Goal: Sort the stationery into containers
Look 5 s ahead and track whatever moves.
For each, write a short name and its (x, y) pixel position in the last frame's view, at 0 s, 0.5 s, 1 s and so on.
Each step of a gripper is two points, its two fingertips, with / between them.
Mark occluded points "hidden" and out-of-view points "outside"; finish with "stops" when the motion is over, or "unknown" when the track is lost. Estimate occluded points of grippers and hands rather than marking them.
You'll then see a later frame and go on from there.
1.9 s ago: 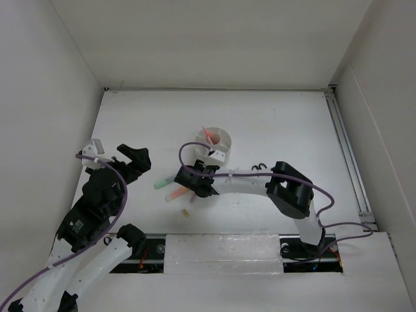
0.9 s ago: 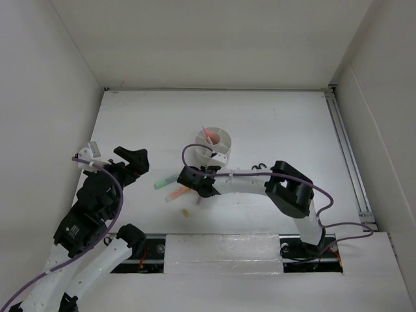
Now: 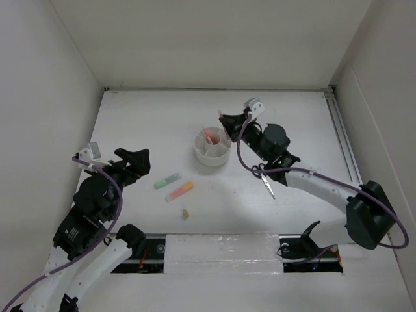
pale purple pen: (224, 126) (212, 127) (205, 130) (207, 132) (209, 134) (211, 137) stops
robot's left gripper: (125, 159)/(147, 149) (127, 157)/(149, 149) (131, 156)/(153, 149) (133, 156)/(155, 150) (133, 156)/(155, 150) (133, 156)/(156, 150) (133, 155)/(156, 149) (135, 158)/(159, 148) (143, 158)/(167, 151) (147, 158)/(171, 152) (147, 158)/(170, 152)
robot's right gripper: (220, 117)/(221, 116) (199, 116)/(199, 114) (200, 126)/(200, 125) (205, 127)/(206, 126) (205, 129)/(205, 128) (208, 134)/(209, 125) (216, 127)/(223, 109) (253, 131)/(274, 134) (265, 161)/(285, 173) (274, 163)/(291, 174) (275, 160)/(290, 169)

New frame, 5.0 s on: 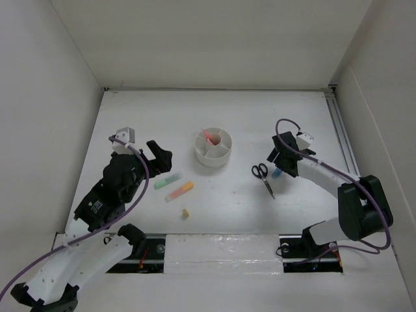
small blue highlighter: (278, 170) (278, 170) (278, 170) (278, 170) (276, 167) (250, 130) (229, 121) (223, 127) (223, 134) stops
robot's right gripper: (275, 160)/(291, 169) (276, 165)/(291, 173) (273, 168)/(285, 174) (277, 169)/(285, 173) (277, 169)/(282, 171) (254, 128)/(259, 127) (224, 121)/(227, 117) (221, 124)/(222, 121) (222, 136)/(223, 133) stops

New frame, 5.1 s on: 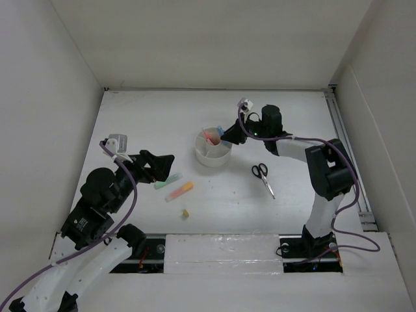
robot's left gripper: (151, 154)/(173, 155) (150, 154)/(173, 156) (151, 155)/(173, 156) (153, 156)/(177, 152) (159, 161)/(184, 160) (163, 160)/(185, 162) (164, 168)/(185, 171) (162, 173)/(183, 175) (161, 176)/(182, 179) (162, 176)/(177, 177) (169, 174)/(172, 174)
robot's right gripper: (221, 138)/(223, 135) (225, 138)/(227, 135) (224, 139)/(229, 131) (231, 123)/(246, 110) (243, 154)/(258, 139) (239, 173)/(250, 153) (242, 176)/(253, 155) (245, 176)/(255, 155) stops

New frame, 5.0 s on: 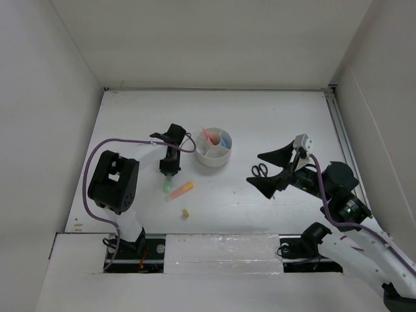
green highlighter: (168, 180) (163, 166) (169, 122) (183, 105) (198, 109) (205, 113) (207, 117) (209, 120) stops
robot's left gripper: (170, 174)/(172, 174) (161, 160)/(165, 160) (162, 111)/(165, 109) (179, 98)/(182, 97) (197, 104)/(199, 103) (204, 107)/(207, 107) (205, 110)/(207, 111) (207, 112)/(210, 112) stops
robot's right gripper: (246, 177)/(257, 156) (244, 174)/(255, 154) (246, 167)/(259, 149) (252, 163)/(267, 145) (256, 166)/(271, 148) (259, 168)/(274, 151) (261, 168)/(277, 150) (264, 169)/(280, 152) (267, 170)/(284, 152) stops

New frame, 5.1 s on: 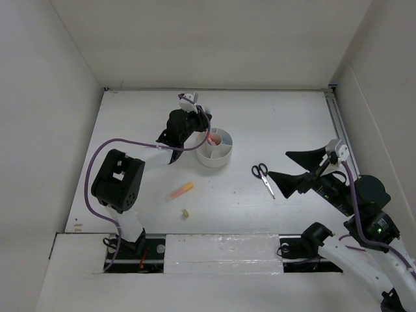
green highlighter: (208, 122) (205, 119) (206, 122) (205, 123) (205, 123) (205, 126) (205, 127) (204, 126) (204, 128) (204, 136) (204, 138)
robot's left gripper: (207, 114)/(209, 114) (205, 111)/(207, 111) (205, 113)/(208, 114) (205, 115)/(208, 116) (205, 116)/(208, 117) (206, 120)/(209, 121) (204, 121)/(208, 122) (204, 119)/(207, 120) (203, 121)/(207, 122) (201, 125)/(208, 127) (173, 110)/(195, 108)

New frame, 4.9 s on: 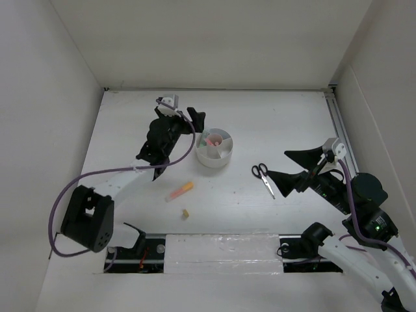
robot's left gripper: (181, 111)/(203, 112) (154, 139)/(174, 129) (161, 155)/(186, 156) (182, 178)/(204, 186) (178, 181)/(199, 190) (177, 179)/(197, 187) (178, 182)/(197, 190) (182, 185)/(198, 192) stops
robot's right gripper: (267, 169)/(284, 151) (267, 166)/(284, 149) (286, 164)/(303, 146) (280, 176)/(295, 155) (287, 183)/(302, 160) (290, 185)/(305, 161) stops

